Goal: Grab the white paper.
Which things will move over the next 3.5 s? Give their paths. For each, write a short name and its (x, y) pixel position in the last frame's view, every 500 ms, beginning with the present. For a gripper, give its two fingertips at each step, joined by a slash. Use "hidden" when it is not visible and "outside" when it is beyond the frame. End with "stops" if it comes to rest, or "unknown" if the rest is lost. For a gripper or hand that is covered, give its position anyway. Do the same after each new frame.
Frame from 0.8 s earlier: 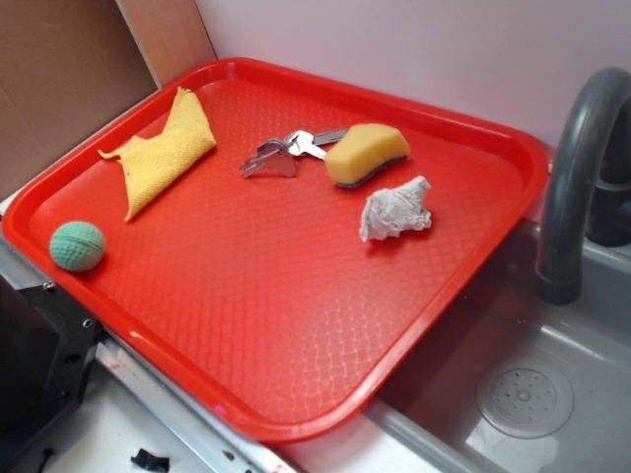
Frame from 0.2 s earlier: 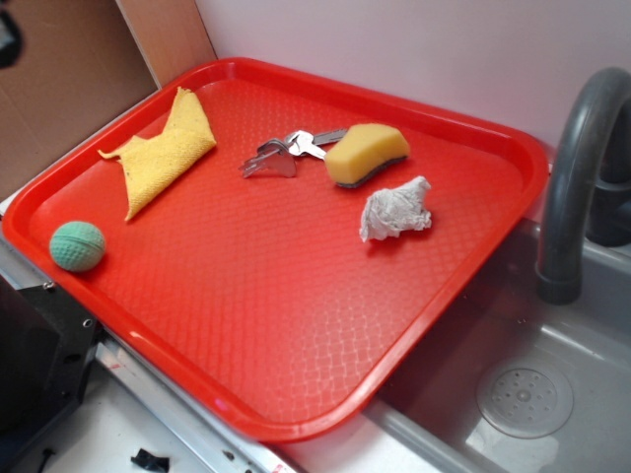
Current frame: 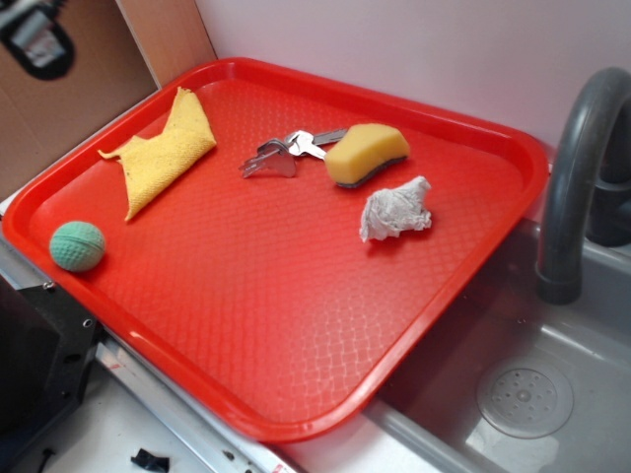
crumpled white paper: (395, 210) (395, 210) (395, 210) (395, 210) (396, 210) (378, 188) (285, 93) (122, 37)
robot's right gripper: (40, 27)/(69, 60) (258, 84)/(267, 138) (371, 137)/(371, 192) (404, 191)/(400, 244) (401, 202)/(398, 249) (395, 206)/(397, 232) (287, 105)/(308, 125) (113, 41)/(138, 57)

